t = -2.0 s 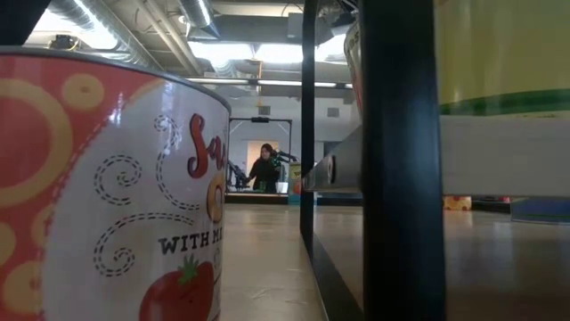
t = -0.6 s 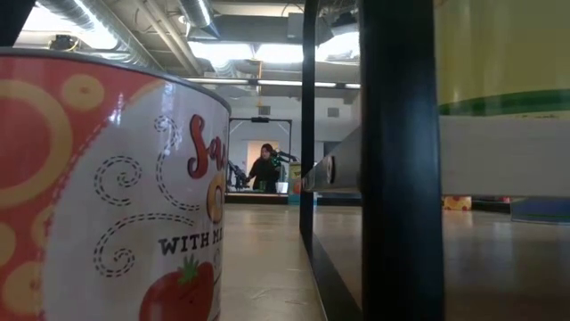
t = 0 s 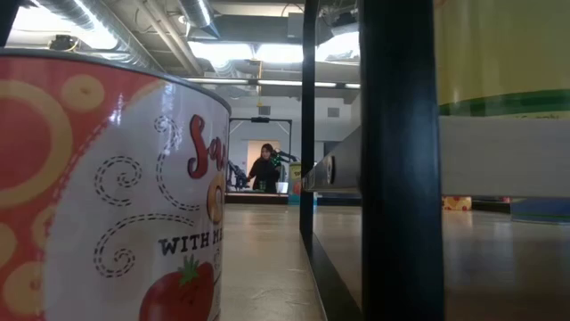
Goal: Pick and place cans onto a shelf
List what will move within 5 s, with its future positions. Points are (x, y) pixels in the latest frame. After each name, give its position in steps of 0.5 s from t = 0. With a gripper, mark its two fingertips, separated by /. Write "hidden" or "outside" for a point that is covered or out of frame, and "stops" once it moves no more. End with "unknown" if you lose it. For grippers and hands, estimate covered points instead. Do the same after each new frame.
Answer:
pale green tomato can: hidden hidden hidden hidden hidden (376, 76) (376, 76) (373, 77) (363, 80) stops
yellow can with green band: (512, 49) (512, 49) (512, 49) (512, 49) (512, 49) (512, 49) (512, 49) (512, 49) (512, 49) (509, 50) (494, 54)
robot's right gripper: outside (503, 12)/(503, 12) outside (512, 70)/(511, 71) (462, 79)/(461, 79) (502, 69)/(500, 71) outside outside outside outside outside

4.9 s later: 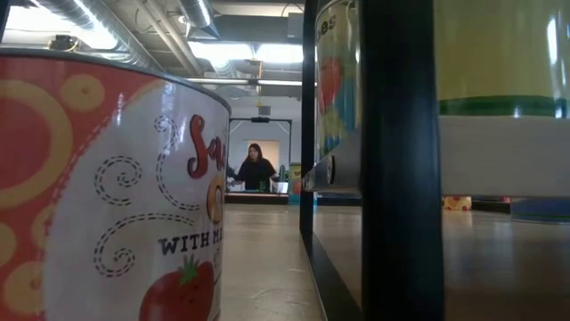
robot's left gripper: outside outside outside (277, 11)/(276, 11) (294, 75)/(292, 76) (286, 115)/(284, 114) (286, 143)/(283, 143) (284, 143)/(281, 144) (278, 102)/(278, 102) (272, 95)/(272, 95) (265, 98)/(265, 98)
robot's right gripper: outside outside outside (480, 14)/(480, 14) (459, 38)/(459, 38) (450, 51)/(450, 52) (450, 57)/(450, 57) (440, 61)/(440, 61) (363, 96)/(363, 96) (329, 128)/(329, 128) (326, 132)/(324, 133)

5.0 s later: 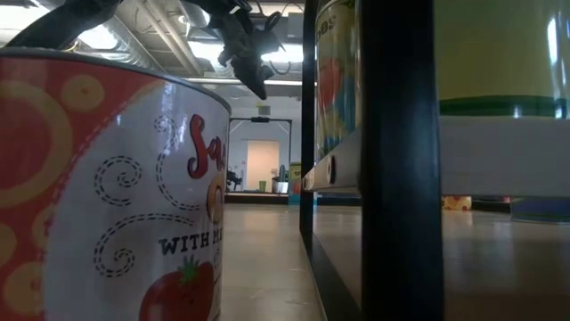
yellow can with green band: (494, 54) (494, 54) (494, 54) (494, 54) (466, 54) (444, 55) stops
robot's left gripper: (265, 98)/(265, 98) (260, 98)/(260, 98) (260, 98)/(260, 98) (260, 98)/(260, 98) (258, 98)/(258, 98) (258, 98)/(258, 98) (258, 98)/(258, 98) (258, 98)/(258, 98) (251, 98)/(251, 98) (245, 96)/(245, 96) (254, 81)/(254, 81)
robot's right gripper: (326, 132)/(324, 133) (315, 150)/(312, 150) (312, 160)/(309, 159) (308, 162)/(306, 161) (307, 170)/(305, 169) (305, 170)/(305, 169) (307, 167)/(307, 167) (312, 151)/(312, 151) (312, 99)/(312, 99) (329, 65)/(329, 65) (370, 36)/(370, 36)

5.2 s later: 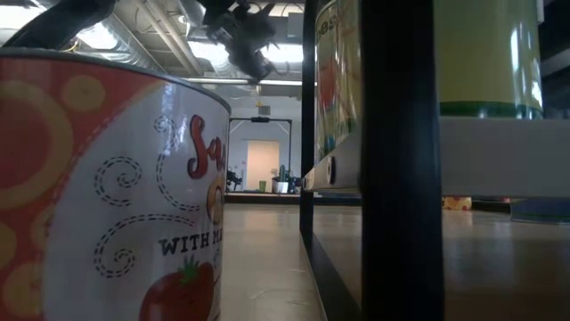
robot's left gripper: (262, 76)/(262, 76) (288, 66)/(288, 66) (315, 50)/(315, 50) (307, 6)/(307, 6) outside outside outside stops
robot's right gripper: (389, 33)/(389, 33) (435, 13)/(435, 13) outside outside outside outside outside outside outside outside (548, 12)/(547, 13)

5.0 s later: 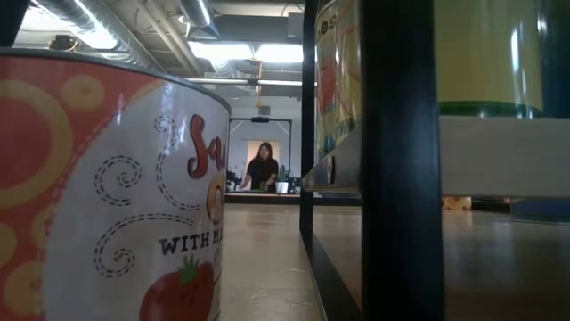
robot's right gripper: (548, 12)/(547, 13) outside outside outside (547, 63)/(547, 63) outside (537, 115)/(543, 116) (525, 145)/(531, 146) (538, 161)/(542, 161) (523, 153)/(523, 153) (492, 98)/(492, 98)

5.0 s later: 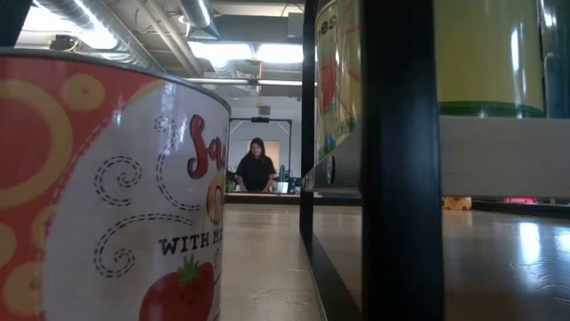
robot's right gripper: (492, 98)/(492, 98) (461, 35)/(461, 35) outside outside outside outside outside outside outside outside outside

